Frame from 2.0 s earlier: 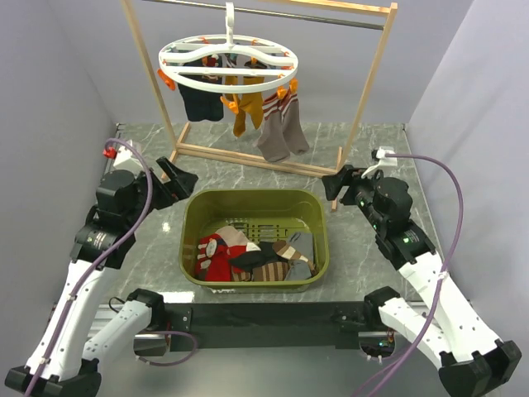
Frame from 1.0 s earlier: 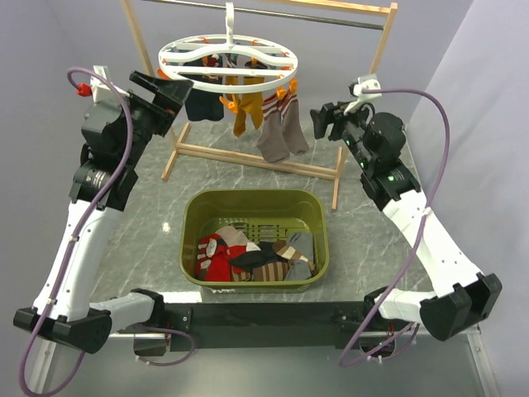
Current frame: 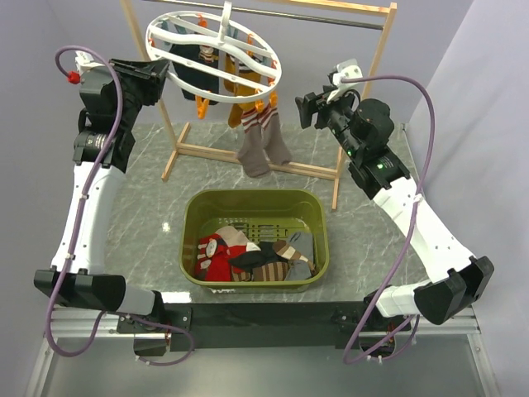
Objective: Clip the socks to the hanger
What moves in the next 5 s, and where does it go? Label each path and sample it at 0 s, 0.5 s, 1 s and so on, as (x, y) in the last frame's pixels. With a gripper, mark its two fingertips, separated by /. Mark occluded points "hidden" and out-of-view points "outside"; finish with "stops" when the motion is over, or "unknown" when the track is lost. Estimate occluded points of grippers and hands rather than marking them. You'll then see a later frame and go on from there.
white round clip hanger: (214, 55) (216, 54) (219, 55) (219, 55) (217, 55) (210, 53) (199, 52) (201, 51) (203, 51) (202, 50) (208, 49)
robot's left gripper: (165, 67)/(166, 62) (160, 65)/(161, 59) (157, 64)/(158, 59) (158, 64)/(158, 58) (158, 65)/(159, 58) (154, 75)/(160, 56) (138, 82)/(149, 57) (166, 98)/(178, 73) (177, 93)/(182, 75) (150, 80)/(153, 69) (152, 68)/(153, 60)
robot's right gripper: (297, 98)/(322, 87) (281, 75)/(305, 69) (276, 74)/(294, 80) (273, 69)/(289, 76) (270, 73)/(281, 78) (266, 77)/(270, 79) (252, 84)/(256, 85) (237, 89)/(241, 90) (224, 89)/(229, 90) (248, 83)/(261, 84) (276, 74)/(289, 77)

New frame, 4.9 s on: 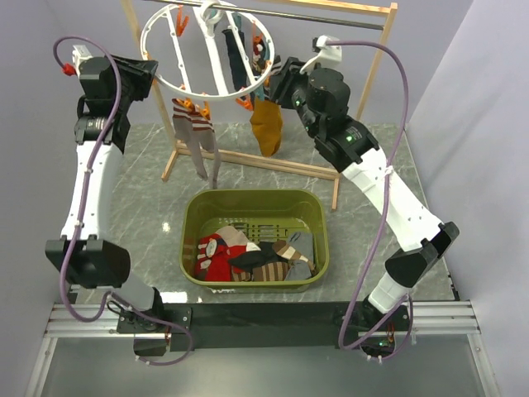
robot's left gripper: (153, 71)/(154, 63) (149, 56)/(151, 48) (147, 56)/(149, 46) (148, 62)/(155, 40) (105, 86)/(123, 64) (154, 137)/(177, 137) (199, 137)/(221, 133) (197, 116)/(218, 108) (185, 108)/(205, 101) (199, 108)/(220, 104) (200, 106)/(219, 100)
robot's right gripper: (272, 76)/(286, 79) (279, 68)/(292, 70) (267, 74)/(282, 75) (259, 79)/(275, 80) (257, 74)/(275, 74) (257, 87)/(276, 84) (263, 115)/(280, 110) (261, 109)/(279, 105) (254, 108)/(271, 102) (240, 119)/(254, 109) (241, 119)/(256, 109)

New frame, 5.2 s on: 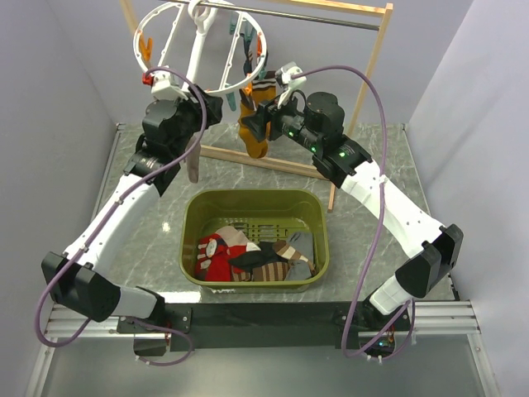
red Christmas sock: (216, 259) (216, 259) (216, 259) (216, 259) (216, 259) (216, 259) (216, 259) (227, 244) (242, 223) (250, 228) (246, 244)
robot's left gripper: (201, 104)/(220, 99) (204, 102)/(217, 98) (206, 100)/(212, 98) (207, 100)/(213, 98) (210, 100)/(216, 99) (207, 100)/(213, 99) (204, 99)/(211, 97) stops
robot's right gripper: (242, 119)/(257, 109) (242, 118)/(258, 108) (240, 121)/(255, 111) (250, 183)/(263, 171) (237, 226)/(246, 214) (218, 239)/(225, 226) (216, 249)/(224, 238) (224, 246)/(224, 246) (248, 212)/(248, 212) (263, 216)/(263, 216) (267, 228)/(281, 218)

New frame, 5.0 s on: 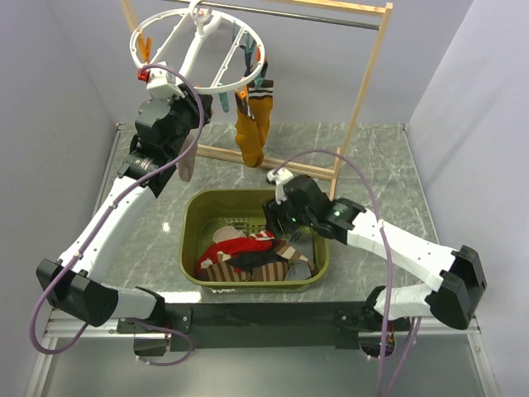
red Christmas sock: (246, 244) (246, 244) (246, 244) (249, 233) (251, 212) (238, 170) (228, 151) (221, 145) (219, 141) (218, 136) (217, 133)
robot's right gripper: (267, 228)/(281, 218) (263, 228)/(277, 221) (268, 243)/(274, 240) (271, 224)/(271, 224) (255, 195)/(255, 195) (240, 153)/(240, 153) (229, 135)/(229, 135) (222, 131)/(222, 131) (221, 127)/(221, 127) (222, 123)/(222, 123) (220, 117)/(220, 117)

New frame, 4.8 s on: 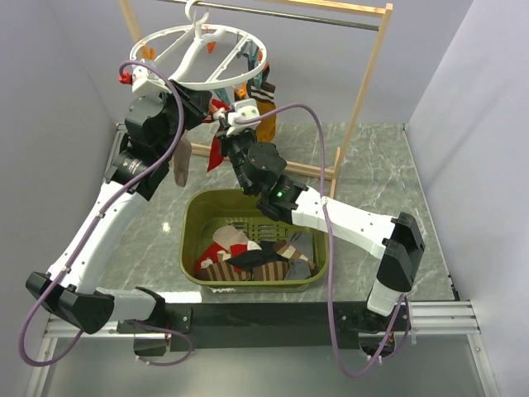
red Christmas sock: (217, 132) (216, 134) (215, 139) (214, 147) (214, 155) stops
black sock: (257, 257) (257, 257) (257, 257) (257, 257) (257, 257) (257, 257) (257, 257) (257, 257) (257, 257) (245, 236) (265, 238)
beige and red sock: (233, 243) (233, 243) (233, 243) (233, 243) (233, 243) (233, 243) (233, 243) (233, 243) (233, 243) (225, 227) (252, 220)
robot's left gripper: (203, 96)/(209, 93) (202, 95)/(208, 92) (197, 99)/(212, 89) (190, 100)/(210, 88) (184, 111)/(208, 102) (198, 170)/(220, 171) (246, 229)/(269, 238) (230, 251)/(257, 254) (234, 255)/(239, 255) (229, 217)/(229, 217) (258, 218)/(259, 218)
robot's right gripper: (221, 116)/(221, 116) (219, 117)/(219, 117) (216, 122)/(216, 122) (213, 130)/(214, 129) (207, 164)/(226, 152) (264, 204)/(283, 194) (279, 205)/(298, 198) (287, 193)/(308, 188) (289, 199)/(309, 196) (279, 204)/(298, 198) (279, 206)/(299, 201)

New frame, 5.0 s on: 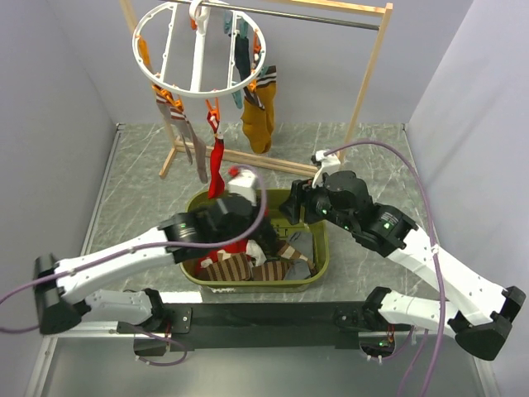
red Christmas sock: (219, 251) (219, 251) (219, 251) (219, 251) (219, 251) (220, 250) (227, 237) (248, 225) (270, 218) (280, 197) (281, 176)
black sock: (267, 238) (277, 246) stops
beige and red sock: (255, 220) (260, 230) stops
robot's left gripper: (260, 219)/(265, 220) (236, 221)/(264, 222) (224, 254)/(251, 255) (227, 251)/(252, 250) (225, 239)/(244, 237) (225, 242)/(241, 241) (235, 229)/(235, 229) (245, 213)/(245, 213) (267, 206)/(267, 206) (277, 186)/(277, 186) (276, 166)/(276, 166)
robot's right gripper: (280, 206)/(300, 201) (292, 212)/(312, 207) (284, 221)/(303, 214) (280, 221)/(298, 214) (280, 220)/(298, 212) (280, 219)/(299, 212) (280, 217)/(299, 210) (279, 207)/(298, 200) (293, 204)/(313, 201) (303, 190)/(324, 194) (293, 184)/(307, 199)

